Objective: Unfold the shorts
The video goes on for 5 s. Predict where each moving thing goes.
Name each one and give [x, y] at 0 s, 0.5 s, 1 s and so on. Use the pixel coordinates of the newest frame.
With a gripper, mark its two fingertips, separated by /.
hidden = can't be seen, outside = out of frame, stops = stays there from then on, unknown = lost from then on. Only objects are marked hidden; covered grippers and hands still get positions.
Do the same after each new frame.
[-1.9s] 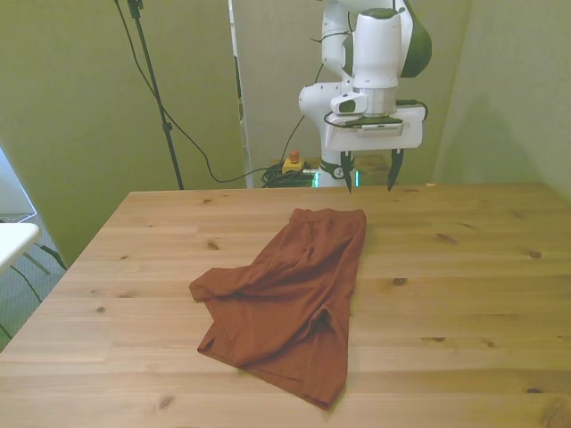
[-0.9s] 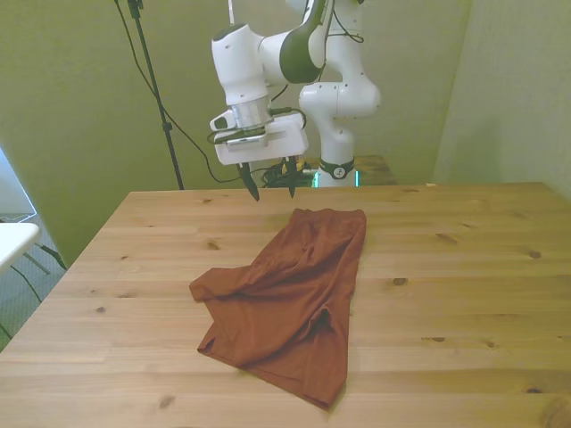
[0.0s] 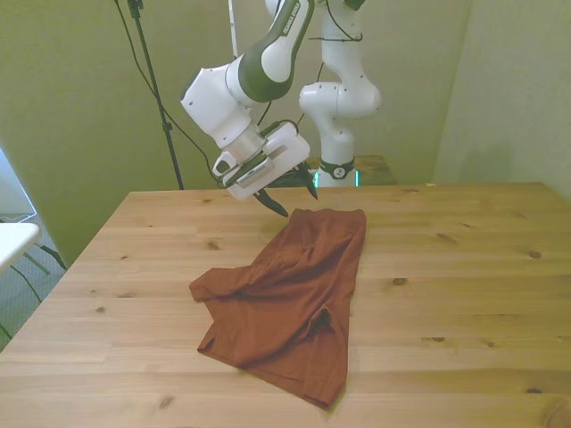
rust-orange shorts: [293, 305] [293, 305] [293, 304] [293, 304] [291, 303] [285, 300] [279, 297] [279, 295] [280, 292] [283, 290] [286, 290]
gripper: [287, 212]/[314, 196] [299, 220]/[326, 202] [302, 223]/[329, 205] [306, 220]/[322, 209] [308, 216]/[314, 212] [291, 205]/[291, 205] [270, 195]/[270, 195] [287, 184]/[287, 184] [321, 173]/[321, 173] [343, 184]/[343, 184] [362, 188]/[362, 188]

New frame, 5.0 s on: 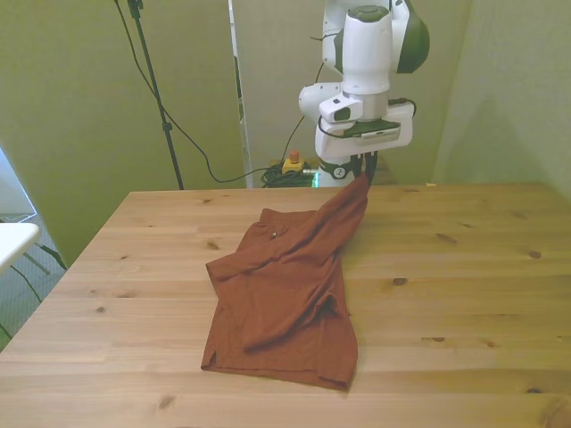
gripper: [362, 188]/[362, 188] [357, 191]/[369, 189] [352, 183]/[385, 177] [237, 214]/[269, 219] [214, 243]/[240, 253] [205, 250]/[230, 261] [225, 257]/[253, 269] [223, 257]/[249, 269] [223, 257]/[245, 267] [226, 259]/[238, 265] [229, 261]/[232, 262]

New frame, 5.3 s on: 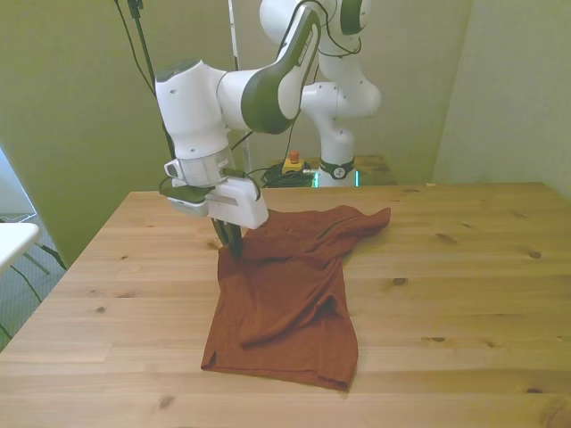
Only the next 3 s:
rust-orange shorts: [289, 292] [291, 292] [302, 291] [326, 297] [347, 303] [353, 305] [353, 305]
gripper: [236, 254]/[236, 254] [281, 263]/[282, 263] [359, 287]/[359, 287] [464, 297]/[464, 297] [508, 307]/[508, 307] [487, 303]/[506, 303] [371, 248]/[403, 252]

